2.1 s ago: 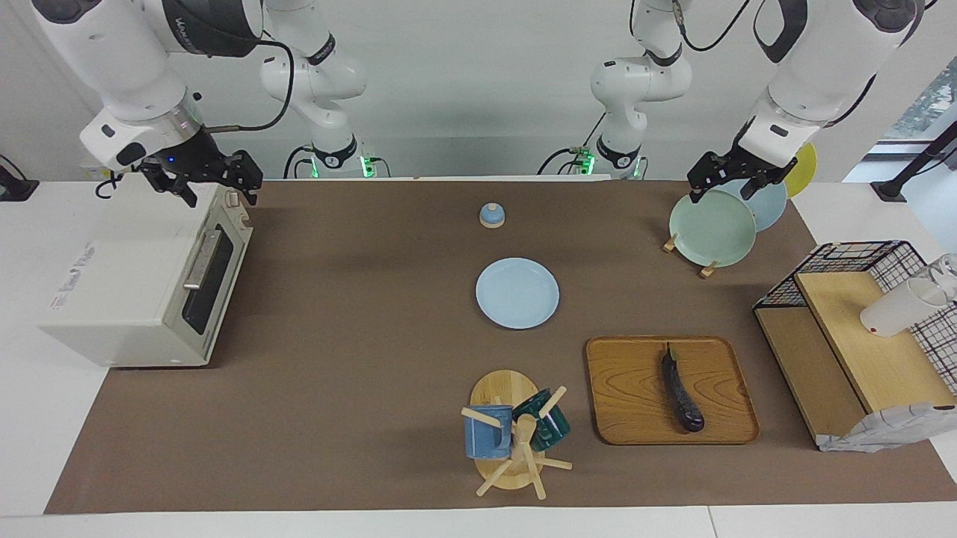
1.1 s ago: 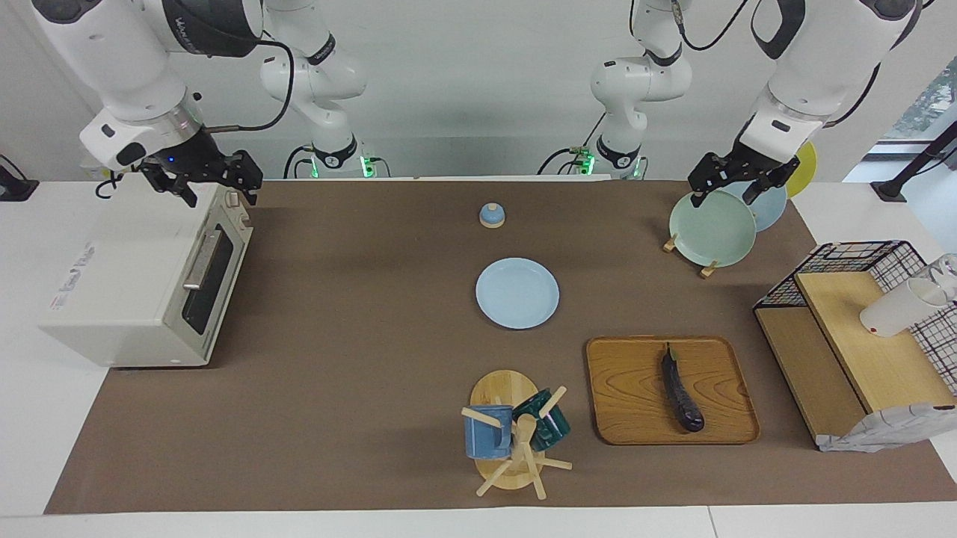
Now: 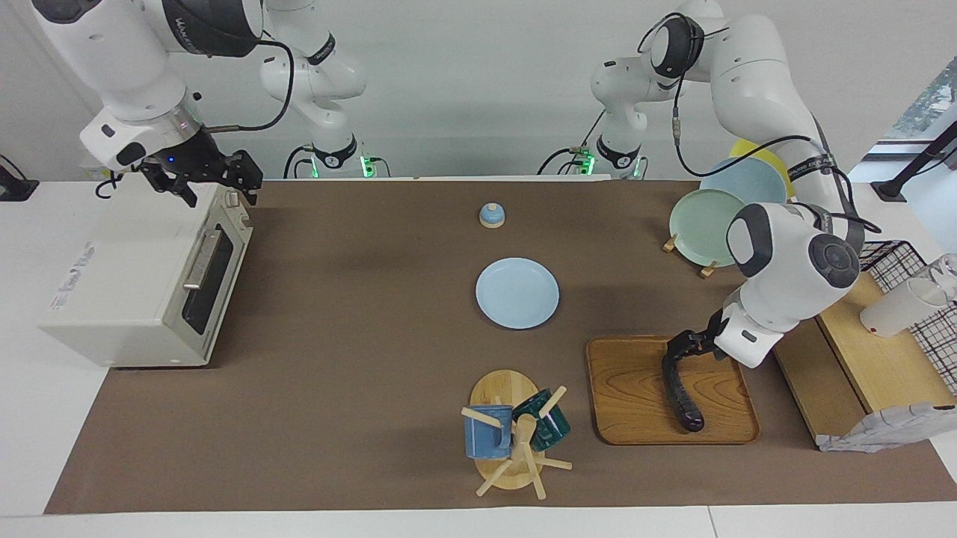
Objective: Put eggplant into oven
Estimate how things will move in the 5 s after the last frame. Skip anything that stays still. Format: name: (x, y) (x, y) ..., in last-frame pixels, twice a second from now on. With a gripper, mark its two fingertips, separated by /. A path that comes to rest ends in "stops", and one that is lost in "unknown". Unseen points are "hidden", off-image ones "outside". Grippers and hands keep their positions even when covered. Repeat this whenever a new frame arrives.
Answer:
dark purple eggplant: (680, 390) (680, 390) (680, 390) (680, 390) (681, 388) (677, 370) (611, 310) (536, 295) (522, 292) (512, 293) (511, 293)
robot's left gripper: (677, 360)/(718, 356) (664, 377)/(705, 375) (657, 380)/(698, 379) (655, 379)/(695, 379) (663, 381)/(678, 382) (665, 354)/(677, 355) (598, 296)/(610, 296) (520, 285)/(531, 286) (515, 286)/(525, 287) (514, 286)/(545, 288) (619, 273)/(664, 273)
robot's right gripper: (195, 203)/(250, 201) (195, 203)/(250, 201) (195, 203)/(250, 201) (195, 203)/(250, 201) (195, 203)/(250, 201) (195, 203)/(250, 201) (195, 203)/(250, 201) (195, 203)/(250, 201) (195, 203)/(250, 201) (203, 205)/(248, 202) (221, 224)/(223, 223)

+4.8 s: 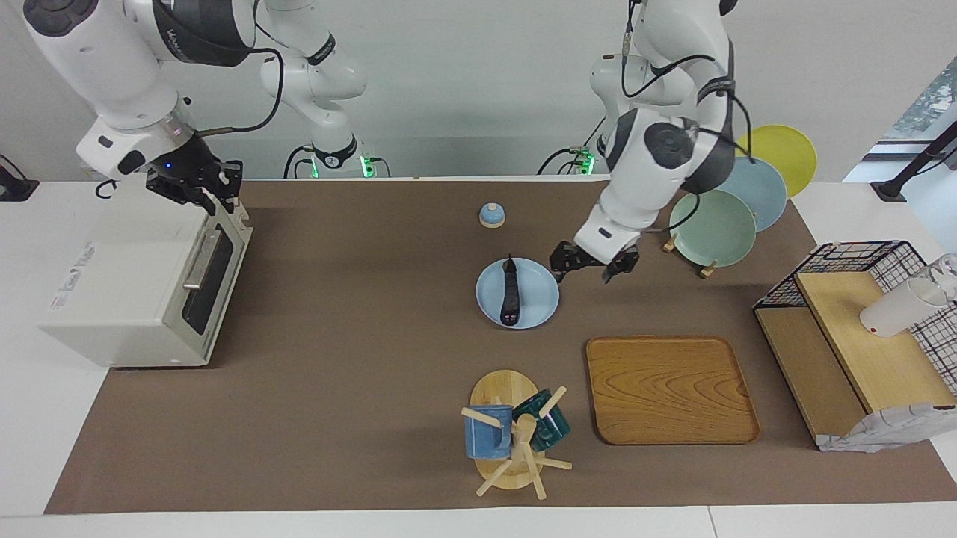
oven door with glass window: (212, 279) (212, 279) (212, 279) (212, 279) (216, 280) (227, 284) (244, 292) (252, 297) (260, 302) stops
robot's left gripper: (560, 281)/(603, 281) (670, 261)/(716, 259) (674, 226)/(720, 223) (688, 216)/(736, 212) (689, 192)/(737, 189) (692, 196)/(740, 193) (696, 199)/(744, 196) stops
robot's right gripper: (211, 211)/(231, 209) (215, 233)/(215, 233) (214, 241)/(215, 241) (207, 248)/(208, 248) (213, 253)/(213, 253) (251, 261)/(252, 261) (285, 280)/(285, 280) (292, 286)/(293, 286) (320, 284)/(321, 284) (382, 271)/(383, 271) (452, 250)/(474, 246)

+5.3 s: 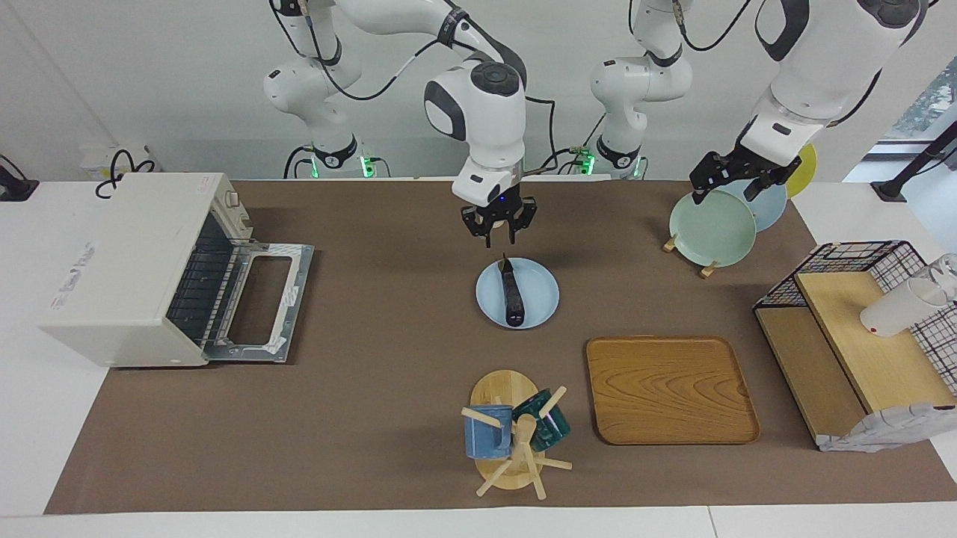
dark purple eggplant: (511, 293) (511, 293) (511, 293) (510, 293) (501, 294) (434, 301) (307, 313) (249, 297) (219, 286) (202, 274) (198, 274)
light blue plate: (517, 293) (517, 293) (517, 293) (515, 293) (506, 293) (441, 300) (316, 310) (257, 295) (228, 287) (213, 279) (212, 279)
robot's right gripper: (488, 246)/(510, 243) (536, 265)/(560, 263) (550, 283)/(573, 280) (551, 287)/(565, 285) (546, 290)/(548, 290) (488, 297)/(489, 297) (360, 306)/(362, 306) (305, 290)/(306, 290) (270, 277)/(271, 277) (256, 275)/(257, 275) (252, 274)/(265, 273)

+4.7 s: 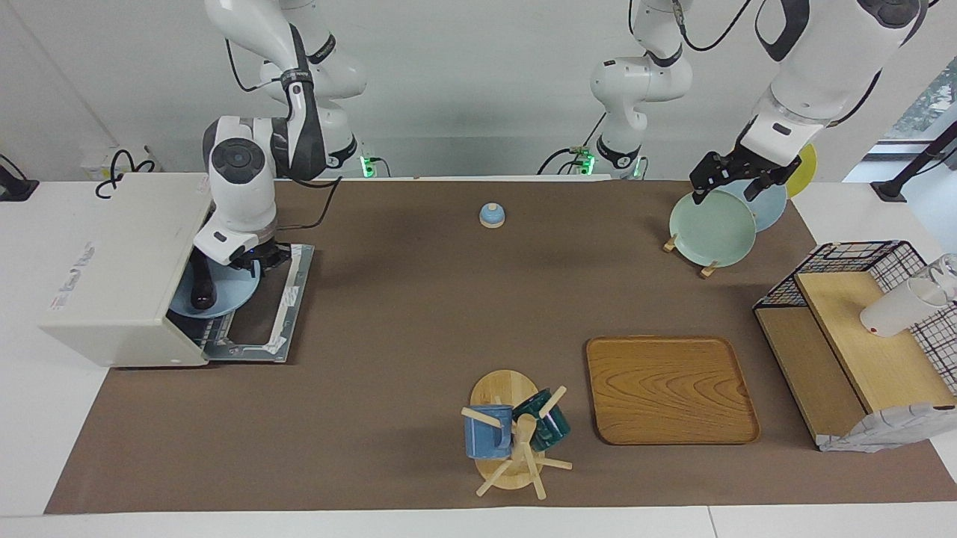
light blue plate: (211, 276) (212, 281) (212, 281) (212, 281) (212, 281) (206, 279) (193, 277) (176, 277) stops
oven door with glass window: (260, 302) (260, 302) (260, 302) (260, 302) (260, 302) (255, 299) (239, 290) (216, 280) stops
robot's right gripper: (254, 275)/(260, 274) (259, 271)/(272, 270) (310, 277)/(310, 277) (327, 302)/(327, 301) (306, 307)/(307, 307) (303, 310)/(303, 310) (273, 292)/(274, 292) (199, 270)/(200, 270) (200, 244)/(201, 244) (210, 218)/(221, 216) (197, 216)/(250, 206)

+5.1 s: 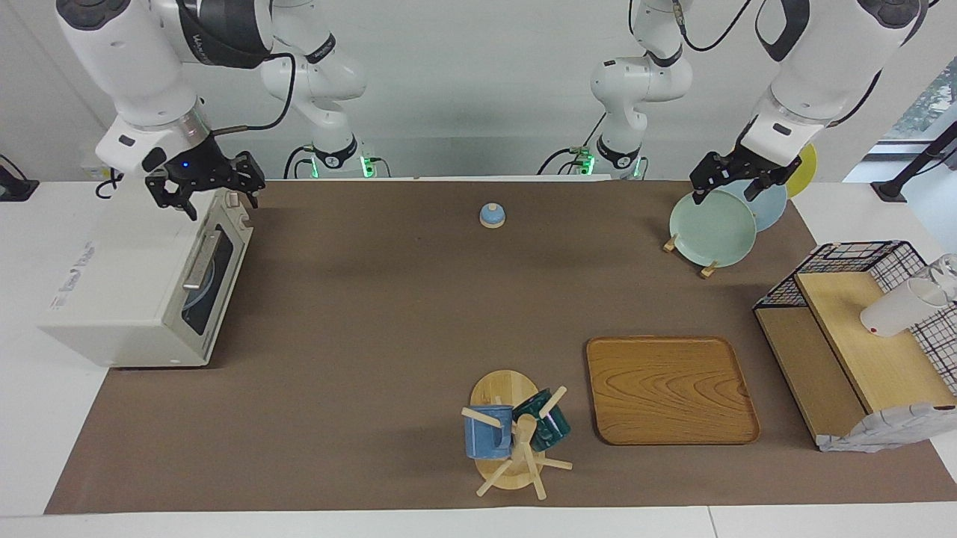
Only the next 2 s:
robot's right gripper: (195, 216)/(251, 205) (203, 211)/(259, 204) (182, 205)/(238, 201) (179, 202)/(234, 202) (174, 200)/(230, 202)

